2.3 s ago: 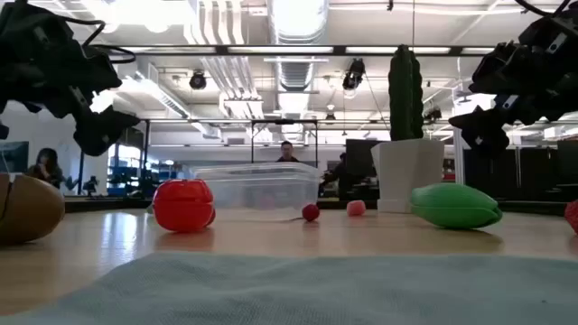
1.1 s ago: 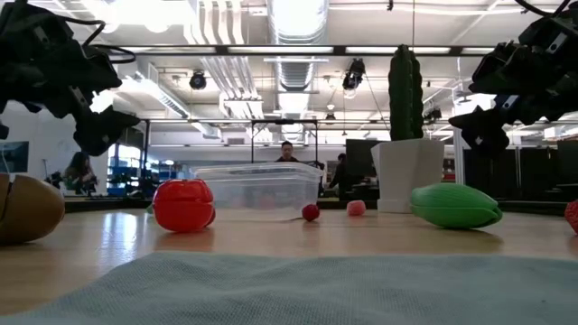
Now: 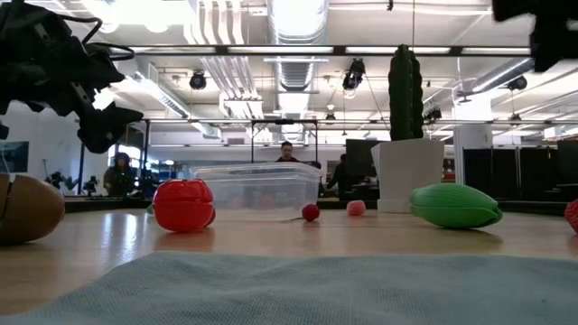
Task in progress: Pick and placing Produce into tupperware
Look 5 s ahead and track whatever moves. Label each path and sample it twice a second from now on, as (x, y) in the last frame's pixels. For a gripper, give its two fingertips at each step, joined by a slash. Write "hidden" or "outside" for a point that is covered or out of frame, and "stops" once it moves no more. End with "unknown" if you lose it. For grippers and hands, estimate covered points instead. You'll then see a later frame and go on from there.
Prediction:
small peach-colored fruit: hidden hidden hidden hidden hidden hidden hidden hidden hidden (412, 62) (302, 56)
robot's right gripper: (540, 41)/(540, 68) outside outside outside outside outside outside outside outside (452, 59)/(464, 86) (286, 43)/(290, 65)

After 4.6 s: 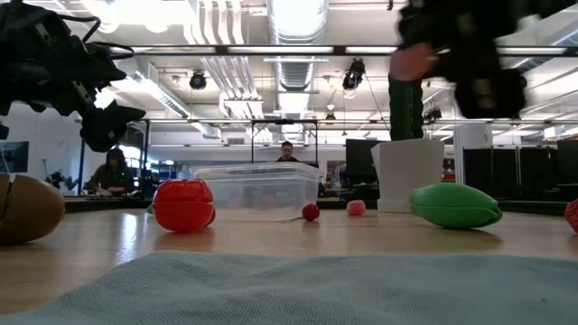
small peach-colored fruit: (412, 62) (275, 54) (261, 133) (281, 201) stops
robot's right gripper: (392, 56)/(401, 80) (264, 54)/(269, 73) (252, 139)/(261, 145) (256, 141)/(272, 146) (327, 45)/(337, 57) (546, 85)/(564, 86) outside outside/(556, 153) outside/(557, 173) outside/(566, 197) outside/(561, 212)

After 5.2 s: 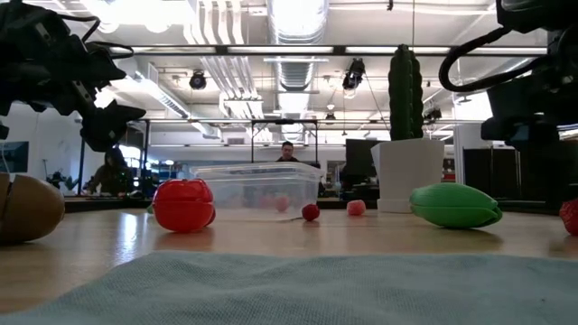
red strawberry with green leaves: (573, 217) (573, 217) (573, 217) (573, 217) (573, 217) (561, 204) (389, 210) (324, 215) stops
robot's right gripper: outside/(562, 213) outside/(562, 210) outside/(567, 206) outside/(569, 227) outside/(559, 227) outside/(554, 218) (367, 94)/(367, 100) (339, 153)/(338, 161) (362, 154)/(340, 158) (361, 180)/(328, 178) (358, 189)/(326, 184)

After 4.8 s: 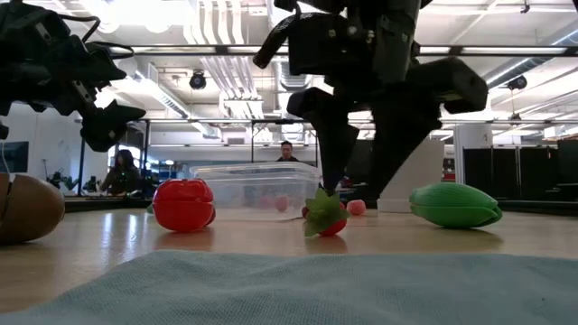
red strawberry with green leaves: (326, 215) (326, 215) (327, 215) (326, 215) (323, 215) (321, 214) (319, 211) (306, 198) (273, 153) (266, 135) (237, 203)
robot's right gripper: (369, 198)/(331, 191) (373, 205)/(328, 197) (348, 210)/(303, 199) (354, 223)/(310, 211) (352, 219)/(312, 211) (346, 238)/(314, 229) (339, 230)/(317, 224) (321, 211)/(302, 207) (274, 156)/(268, 156) (278, 142)/(281, 143) (265, 141)/(272, 141)

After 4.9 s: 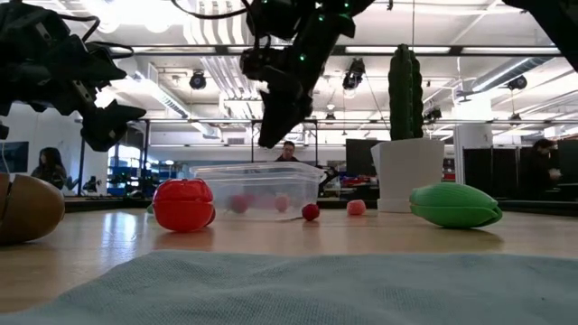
robot's right gripper: (261, 145)/(267, 147) (339, 152)/(345, 147) (345, 163)/(361, 160) (337, 167)/(359, 167) (346, 188)/(366, 188) (322, 168)/(343, 169) (375, 156)/(362, 152) (354, 161)/(341, 156) (368, 188)/(354, 185) (360, 202)/(348, 198) (359, 206)/(348, 203)

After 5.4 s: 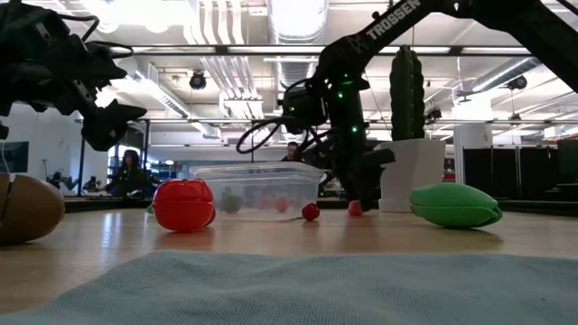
small pink fruit: (356, 208) (357, 208) (353, 189) (324, 149) (276, 150) (251, 203) (241, 204) stops
robot's left gripper: (142, 117)/(125, 85) (142, 117)/(125, 85) (142, 117)/(125, 85) (142, 117)/(125, 85) (142, 116)/(125, 85) (142, 116)/(125, 85) (142, 116)/(125, 84) (142, 116)/(125, 84) (146, 108)/(129, 76) (152, 73)/(134, 35) (152, 73)/(134, 34)
robot's right gripper: (365, 212)/(355, 209) (358, 211)/(352, 209) (358, 210)/(354, 208) (324, 126)/(324, 129) (284, 130)/(285, 135) (269, 121)/(282, 129) (253, 149)/(268, 159) (243, 127)/(257, 141) (257, 6)/(267, 27) outside outside

